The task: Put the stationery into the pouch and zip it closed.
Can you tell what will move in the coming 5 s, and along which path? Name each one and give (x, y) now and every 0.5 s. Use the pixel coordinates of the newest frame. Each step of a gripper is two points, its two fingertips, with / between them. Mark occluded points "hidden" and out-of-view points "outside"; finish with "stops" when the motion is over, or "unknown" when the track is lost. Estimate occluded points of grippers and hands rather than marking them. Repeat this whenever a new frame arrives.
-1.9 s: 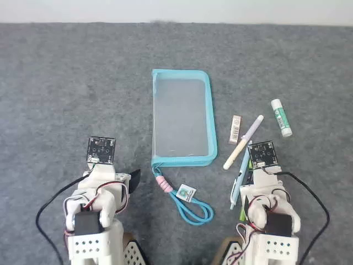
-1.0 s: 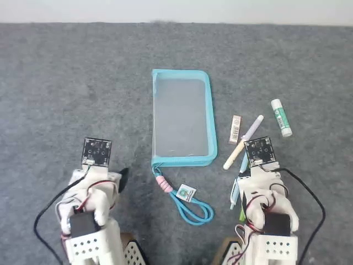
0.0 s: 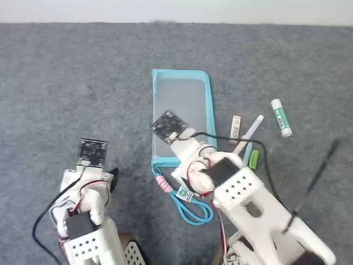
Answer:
blue mesh zipper pouch: (184, 118) (184, 118) (183, 116) (183, 116) (183, 116) (183, 116) (188, 114) (191, 113) (189, 112) (188, 114) (186, 112)
left gripper: (101, 165)/(117, 167) (90, 165)/(105, 164) (90, 165)/(105, 164) (90, 165)/(105, 164) (90, 165)/(105, 164) (90, 165)/(105, 164) (95, 157)/(112, 159) (112, 141)/(144, 154) (127, 128)/(170, 147) (122, 124)/(165, 140) (122, 123)/(163, 137)
right gripper: (170, 162)/(186, 149) (158, 178)/(175, 161) (162, 186)/(175, 173) (162, 185)/(172, 176) (163, 184)/(169, 178) (165, 182)/(170, 177) (181, 162)/(187, 158) (186, 147)/(191, 143) (178, 147)/(183, 143) (176, 150)/(181, 146) (177, 151)/(183, 147)

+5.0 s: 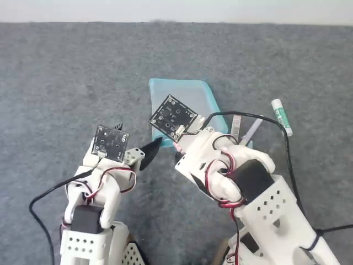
blue mesh zipper pouch: (186, 112) (180, 108) (170, 113) (167, 114) (166, 115) (165, 115) (169, 122) (175, 130) (182, 132) (156, 120) (142, 117)
left gripper: (122, 123)/(163, 137) (124, 120)/(148, 128) (125, 123)/(130, 125) (124, 125)/(130, 128) (125, 126)/(131, 129) (126, 127)/(131, 129) (126, 127)/(132, 131) (127, 129)/(143, 136) (134, 131)/(146, 137) (114, 129)/(120, 131) (101, 126)/(107, 129)
right gripper: (177, 151)/(183, 147) (168, 160)/(173, 156) (199, 151)/(204, 147) (185, 159)/(190, 154) (178, 157)/(183, 153) (171, 156)/(176, 151) (170, 156)/(176, 152) (174, 160)/(179, 156) (175, 162)/(180, 157) (191, 162)/(206, 150) (228, 158)/(250, 151)

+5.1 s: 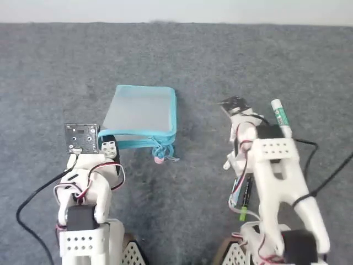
green and black marker: (249, 185) (250, 185) (253, 176) (253, 145) (258, 147) (263, 150) (263, 150) (263, 151) hidden hidden (264, 152)
lavender and cream pen: (243, 142) (243, 142) (239, 141) (236, 140) stops
right gripper: (236, 157)/(259, 152) (243, 162)/(265, 159) (244, 155)/(263, 152) (246, 132)/(259, 131) (253, 143)/(263, 142) (259, 153)/(268, 152) (257, 149)/(272, 148) (258, 152)/(275, 148) (258, 153)/(273, 148) (260, 155)/(270, 151) (264, 158)/(270, 156)

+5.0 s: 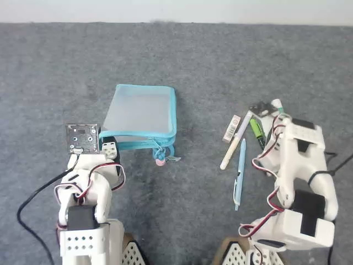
blue mesh zipper pouch: (141, 117) (141, 117) (140, 115) (139, 112) (137, 109) (139, 109) (139, 109) (139, 109) (142, 109) (147, 109) (149, 109)
green and black marker: (264, 152) (261, 154) (233, 157) (204, 159) (210, 154) (227, 148) (214, 151) (201, 155) (182, 150) (160, 140) (144, 128)
left gripper: (100, 126)/(105, 129) (100, 126)/(105, 129) (100, 124)/(105, 127) (100, 122)/(105, 124) (99, 121)/(105, 123) (101, 120)/(106, 123) (101, 120)/(106, 123) (101, 120)/(106, 123) (105, 121)/(110, 123) (111, 121)/(116, 123) (115, 121)/(120, 123)
right gripper: (264, 158)/(270, 156) (260, 160)/(267, 157) (235, 165)/(241, 161) (210, 168)/(215, 164) (215, 164)/(221, 160) (232, 157)/(237, 153) (218, 159)/(223, 154) (204, 161)/(208, 155) (187, 157)/(192, 151) (170, 150)/(175, 144) (171, 142)/(179, 136)

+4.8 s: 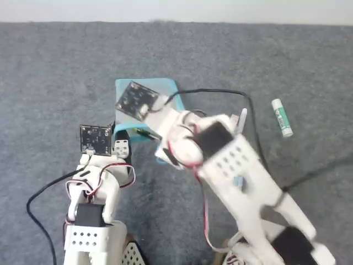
green and black marker: (146, 134) (140, 118) (133, 102) stops
light blue pen: (240, 174) (240, 174) (240, 174) (240, 174) (247, 169) (252, 150) (251, 149) (238, 151) (221, 154) (204, 157) (188, 156)
right gripper: (159, 145)/(165, 140) (189, 137)/(200, 130) (219, 128)/(235, 121) (231, 161)/(251, 155) (239, 155)/(253, 152) (246, 135)/(257, 133) (246, 137)/(254, 136) (234, 146)/(241, 143) (220, 155)/(226, 151) (205, 163)/(211, 158) (185, 159)/(191, 154)

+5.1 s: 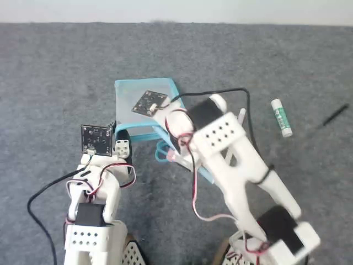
blue mesh zipper pouch: (149, 109) (152, 108) (163, 112) (170, 113) (174, 113) (176, 115) (172, 115) (166, 113) (162, 110) (169, 113) (157, 111)
green and black marker: (133, 102) (135, 101) (146, 102) (154, 102) (156, 103) (159, 104) (156, 105) (150, 104) (144, 103) (160, 102) (152, 100)
light blue pen: (184, 156) (185, 153) (195, 157) (198, 155) (199, 156) (206, 160) (206, 155) (190, 141) (173, 135) (175, 151) (145, 137)
left gripper: (116, 120)/(121, 123) (122, 122)/(127, 125) (133, 127)/(138, 131) (141, 132)/(145, 135) (144, 133)/(148, 137) (147, 135)/(151, 138) (147, 136)/(152, 140) (145, 137)/(150, 140) (139, 135)/(144, 138) (141, 136)/(146, 139) (122, 129)/(128, 131)
right gripper: (181, 158)/(187, 153) (182, 156)/(187, 151) (191, 159)/(196, 154) (194, 157)/(200, 152) (195, 158)/(200, 152) (202, 162)/(207, 156) (201, 157)/(206, 151) (187, 144)/(192, 138) (174, 133)/(184, 126) (192, 120)/(210, 112) (220, 136)/(239, 130)

